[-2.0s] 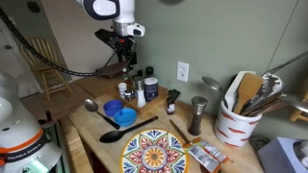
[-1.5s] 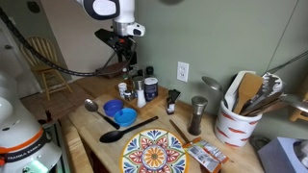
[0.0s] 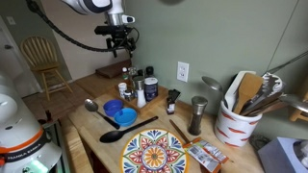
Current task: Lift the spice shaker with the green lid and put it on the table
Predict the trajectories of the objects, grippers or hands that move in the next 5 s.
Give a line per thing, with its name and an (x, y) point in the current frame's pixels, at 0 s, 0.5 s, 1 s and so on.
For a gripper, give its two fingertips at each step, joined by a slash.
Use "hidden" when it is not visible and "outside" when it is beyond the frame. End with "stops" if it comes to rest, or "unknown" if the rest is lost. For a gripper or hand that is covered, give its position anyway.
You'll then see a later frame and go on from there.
gripper: (131, 58)/(117, 58) (136, 59)/(122, 60) (137, 61)/(123, 63) (141, 67)/(127, 68) (145, 71)/(132, 74) (147, 74)/(133, 77) (148, 77)/(135, 81) (147, 81)/(139, 83) (148, 81)/(139, 84) (147, 81)/(141, 83) (145, 77)/(139, 79)

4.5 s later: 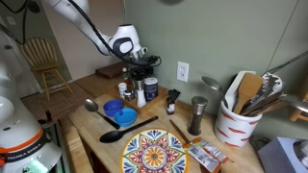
spice shaker with green lid: (140, 78) (139, 74) (137, 69) (142, 64) (153, 63) (160, 73) (164, 86) (168, 95) (174, 102) (174, 108) (178, 107)
gripper: (147, 81)/(141, 83) (145, 77)/(139, 79) (140, 66)/(133, 67) (144, 56)/(137, 56) (155, 54)/(148, 52) (163, 66)/(157, 63) (166, 81)/(161, 77) (169, 88)/(166, 83) (174, 98)/(172, 94) (174, 104)/(173, 99) (178, 103)/(178, 98)

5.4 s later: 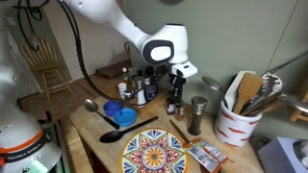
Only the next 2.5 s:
gripper: (179, 107)/(180, 102) (179, 108)/(180, 103) (180, 108)/(182, 99) (179, 100)/(178, 89) (172, 92)/(167, 81) (151, 81)/(141, 74)

